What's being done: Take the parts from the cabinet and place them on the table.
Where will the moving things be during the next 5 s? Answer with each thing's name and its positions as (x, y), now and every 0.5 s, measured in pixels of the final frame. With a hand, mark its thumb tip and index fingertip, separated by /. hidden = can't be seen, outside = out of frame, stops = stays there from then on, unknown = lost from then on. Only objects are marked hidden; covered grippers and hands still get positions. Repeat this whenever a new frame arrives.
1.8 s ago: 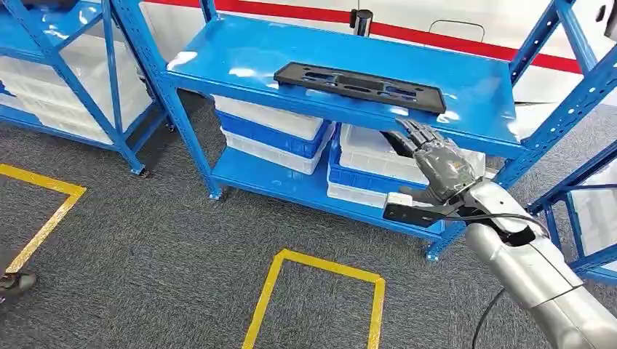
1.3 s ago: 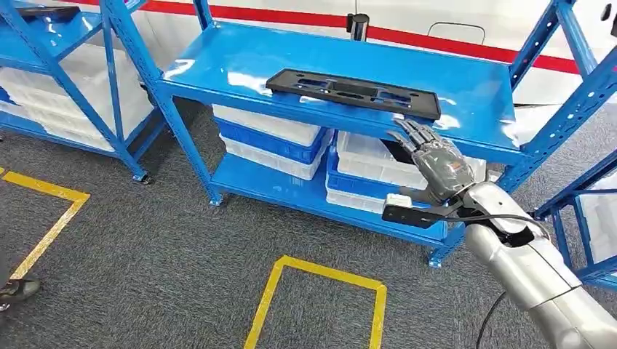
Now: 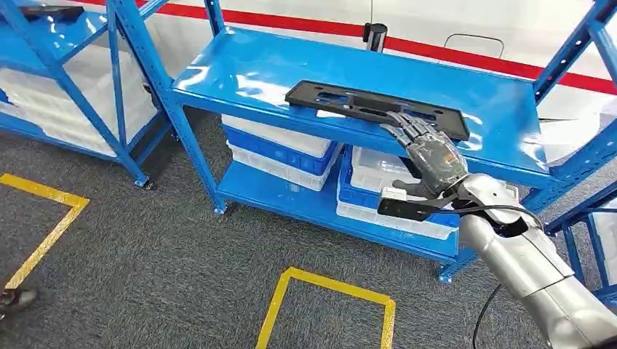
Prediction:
black plastic license plate holder: (377, 109) (379, 115) (382, 121) (395, 127) (383, 131) (390, 137) (386, 142) (387, 148) (387, 153) (387, 158) (378, 157)
right robot hand: (393, 183)/(381, 125) (373, 180)/(357, 121) (352, 176)/(334, 118) (342, 179)/(323, 122) (345, 180)/(329, 124) (358, 172)/(351, 118) (359, 168)/(357, 117) (359, 167)/(357, 118) (359, 166)/(359, 122) (358, 166)/(361, 126) (358, 165)/(364, 130)

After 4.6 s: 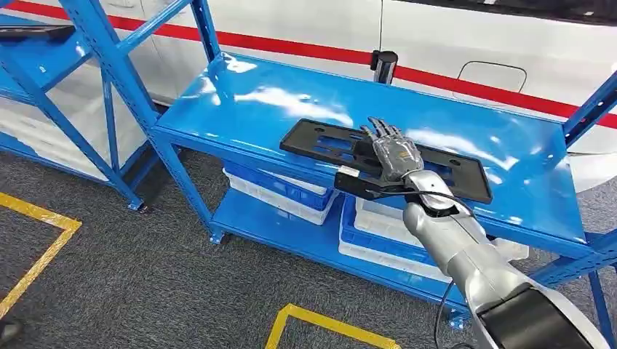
black plastic license plate holder: (387, 159) (376, 157) (378, 155) (376, 148) (358, 143) (354, 143) (359, 144) (361, 144) stops
right robot hand: (358, 166)/(362, 127) (358, 164)/(365, 131) (366, 165)/(366, 141) (367, 159)/(365, 136) (364, 159)/(360, 134) (367, 162)/(361, 135) (372, 164)/(366, 136) (374, 164)/(368, 137) (374, 166)/(368, 138) stops

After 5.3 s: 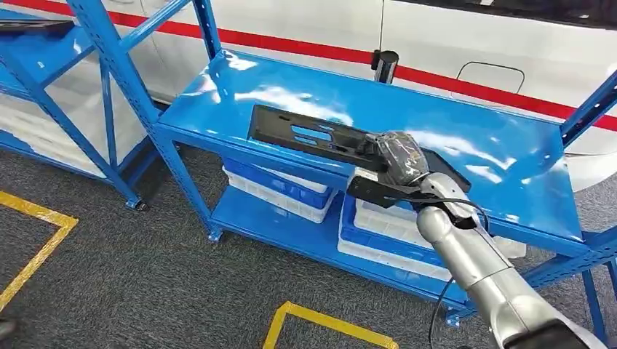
human hand on the right: outside outside outside outside outside outside outside outside outside (11, 134)/(17, 141) (45, 117)/(52, 123)

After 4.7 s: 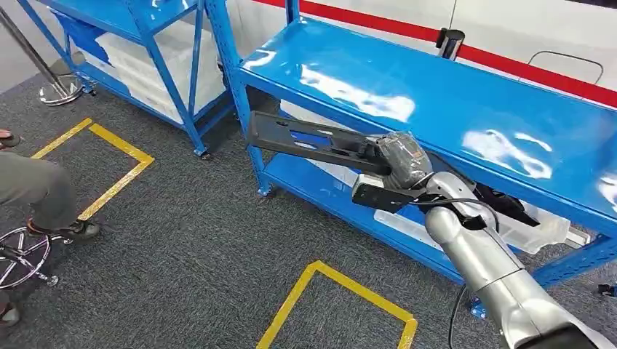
human hand on the left: outside outside outside (42, 20)/(54, 26) (96, 13)/(109, 18) (162, 0)/(172, 3) (205, 0)/(215, 5) (263, 0)/(272, 1) (305, 0)/(314, 1) (370, 0)/(378, 2) (408, 0)/(416, 1)
human hand on the right: (11, 134)/(17, 141) (68, 106)/(74, 111) (114, 87)/(121, 91) (165, 69)/(171, 72) (206, 63)/(212, 66) (254, 52)/(261, 56) (293, 53)/(300, 57) (339, 53)/(344, 57) (383, 61)/(388, 65) (437, 77)/(443, 80) (481, 94)/(490, 97)

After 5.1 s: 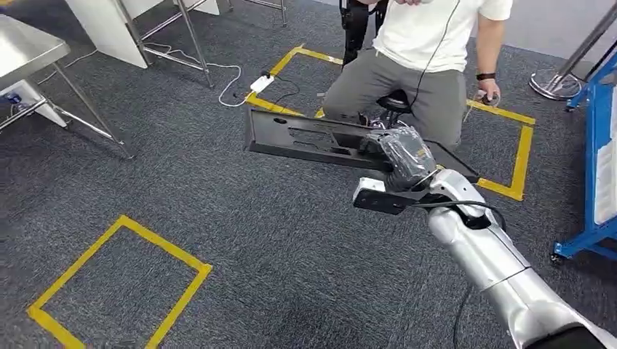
black plastic license plate holder: (361, 148) (372, 151) (379, 150) (388, 149) (387, 149) (387, 149) (387, 148) (388, 147) (389, 146) (385, 148) (381, 149)
right robot hand: (376, 169)/(366, 143) (384, 174)/(374, 147) (389, 174)/(378, 145) (398, 174)/(389, 143) (399, 173)/(389, 142) (399, 172)/(389, 142) (399, 171)/(389, 142) (399, 170)/(390, 141) (399, 170)/(390, 141) (395, 173)/(387, 144) (391, 173)/(383, 144)
left robot hand: outside (150, 347)/(139, 337) (156, 345)/(145, 333) (157, 340)/(147, 325) (159, 342)/(148, 327) stops
human hand on the left: (415, 0)/(422, 1) (503, 0)/(514, 5) (545, 0)/(554, 3) (611, 21)/(616, 32) outside outside outside outside outside outside outside
human hand on the right: (490, 97)/(498, 100) (556, 142)/(566, 147) (602, 174)/(611, 184) outside outside outside outside outside outside outside outside

